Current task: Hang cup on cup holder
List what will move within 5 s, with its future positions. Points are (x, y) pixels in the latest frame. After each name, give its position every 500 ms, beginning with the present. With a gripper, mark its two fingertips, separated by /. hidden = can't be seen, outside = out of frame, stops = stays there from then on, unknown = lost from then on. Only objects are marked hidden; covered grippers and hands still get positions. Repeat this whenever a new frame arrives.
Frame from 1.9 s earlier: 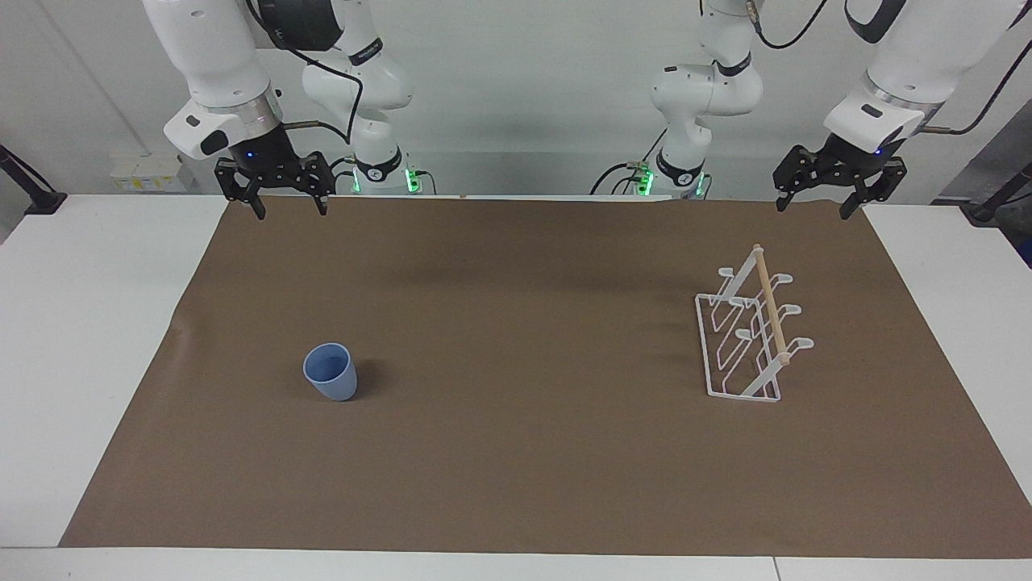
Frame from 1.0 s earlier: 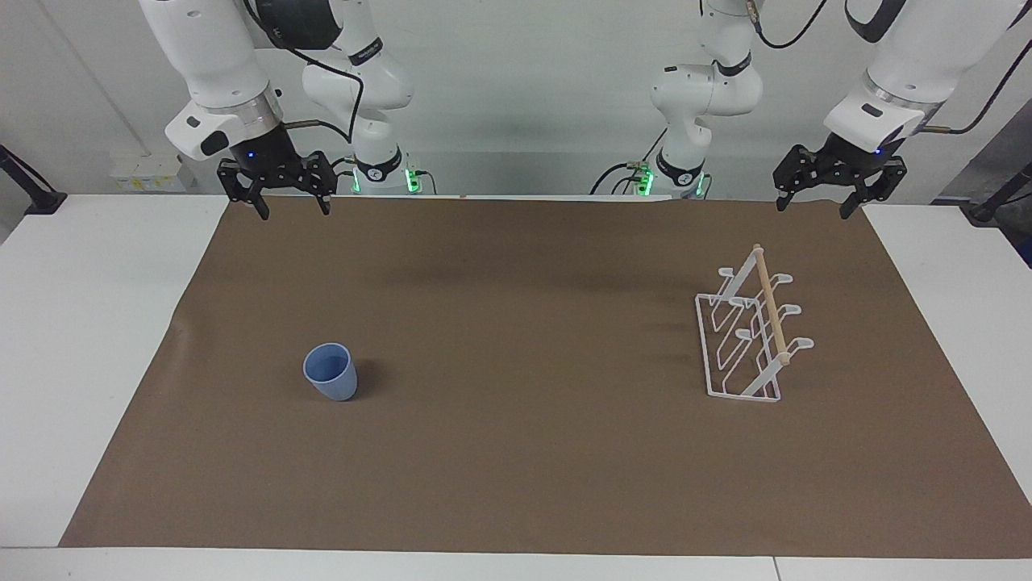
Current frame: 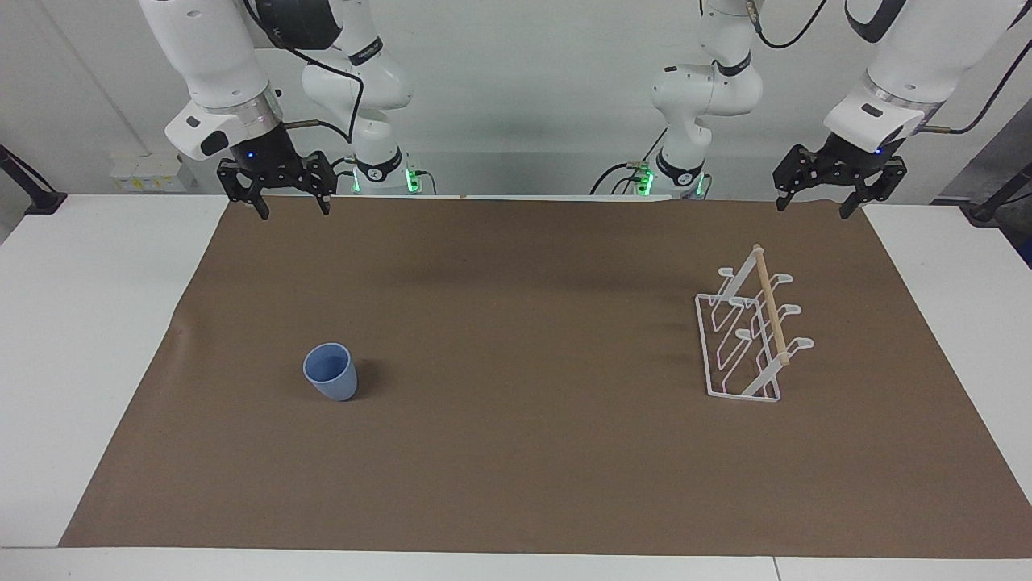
robot's right gripper: (268, 215)/(325, 211) (268, 215)/(325, 211) (268, 215)/(325, 211) (268, 215)/(325, 211) (268, 215)/(325, 211) (262, 215)/(318, 211) (262, 215)/(319, 211) (264, 216)/(321, 212) (258, 216)/(314, 213) (250, 216)/(307, 214) (266, 239)/(325, 234)

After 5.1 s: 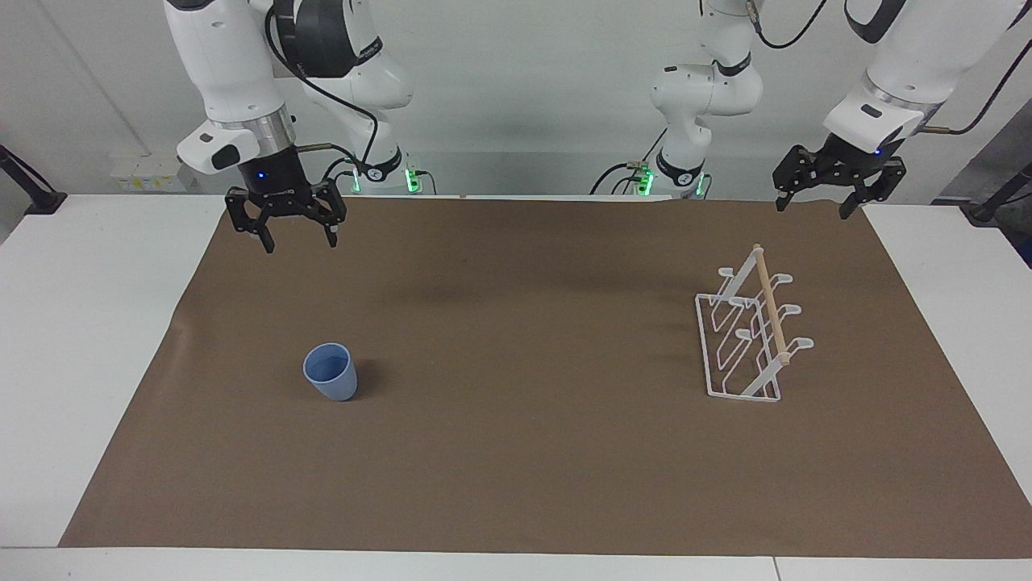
blue cup: (331, 371) (331, 371) (330, 371) (329, 371) (330, 368) (331, 366) (324, 341) (321, 281) (385, 229) (484, 189) (565, 164)
robot's left gripper: (782, 207)/(840, 213) (781, 207)/(840, 214) (781, 207)/(839, 214) (781, 208)/(839, 214) (781, 208)/(838, 214) (781, 208)/(839, 214) (780, 208)/(838, 214) (782, 208)/(840, 214) (775, 206)/(831, 214) (769, 204)/(825, 214) (761, 199)/(816, 223)
robot's right gripper: (273, 249)/(332, 243) (304, 312)/(356, 306) (327, 346)/(376, 338) (334, 359)/(380, 352) (339, 361)/(364, 358) (350, 361)/(354, 361) (347, 344)/(350, 344) (335, 267)/(338, 266) (403, 212)/(406, 211) (498, 170)/(500, 168) (589, 144)/(592, 143)

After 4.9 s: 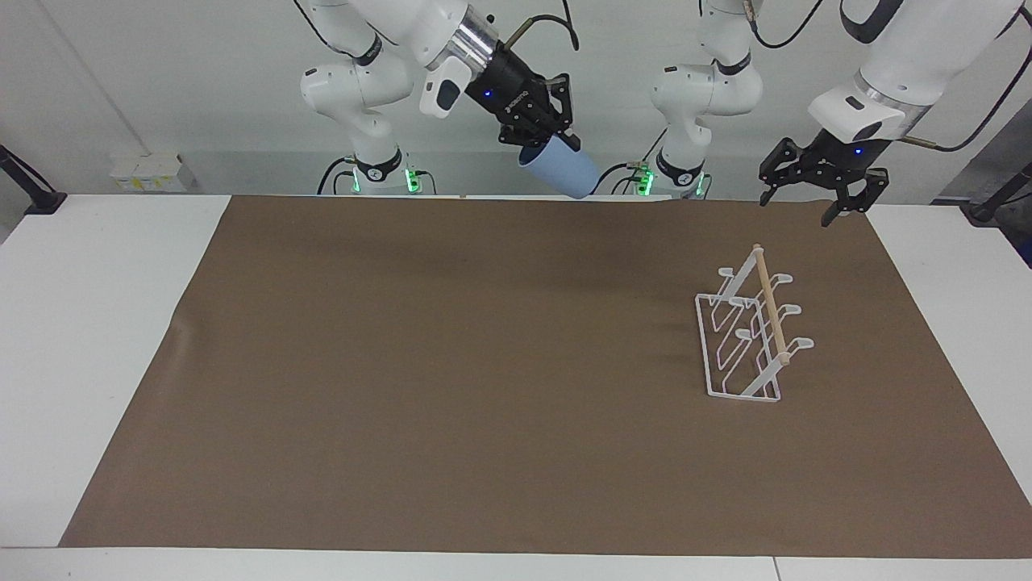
blue cup: (560, 166) (584, 156) (610, 146) (623, 143) (622, 147) (619, 148) (619, 149) (625, 151) (661, 169) (691, 185) (735, 210)
robot's left gripper: (765, 202)/(821, 221) (741, 188)/(785, 227) (718, 172)/(738, 218) (702, 147)/(707, 192) (637, 146)/(640, 189) (621, 141)/(626, 181) (621, 144)/(625, 180) (626, 147)/(633, 183) (670, 173)/(687, 206) (713, 196)/(734, 224) (776, 219)/(798, 244)
robot's right gripper: (577, 149)/(579, 148) (623, 124)/(625, 122) (642, 122)/(644, 120) (640, 127)/(643, 126) (638, 130)/(641, 129) (636, 132)/(639, 131) (636, 133)/(638, 132) (611, 148)/(640, 130) (524, 207)/(559, 188) (384, 256)/(425, 245) (295, 272)/(338, 267)

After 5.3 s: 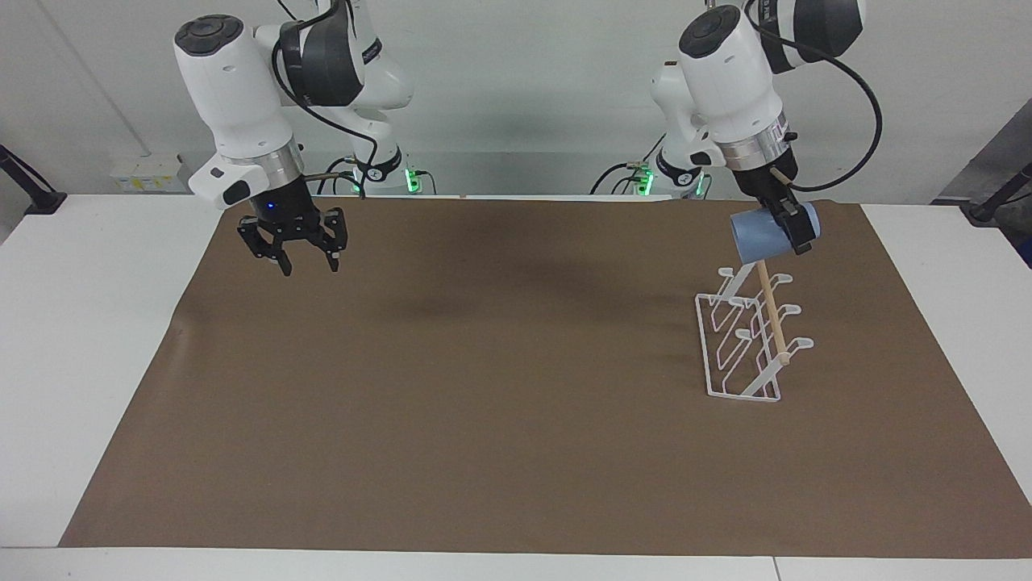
blue cup: (774, 231) (777, 268) (777, 295) (777, 308) (750, 333) (731, 347) stops
robot's left gripper: (788, 239)/(806, 266) (796, 269)/(810, 297) (803, 284)/(811, 313) (796, 301)/(804, 330) (787, 296)/(796, 331) (786, 289)/(800, 322) (759, 253)/(793, 279) (756, 222)/(806, 245) (765, 196)/(825, 211) (790, 194)/(848, 203) (794, 186)/(851, 192)
robot's right gripper: (287, 266)/(331, 263) (257, 239)/(306, 237) (243, 236)/(302, 235) stops

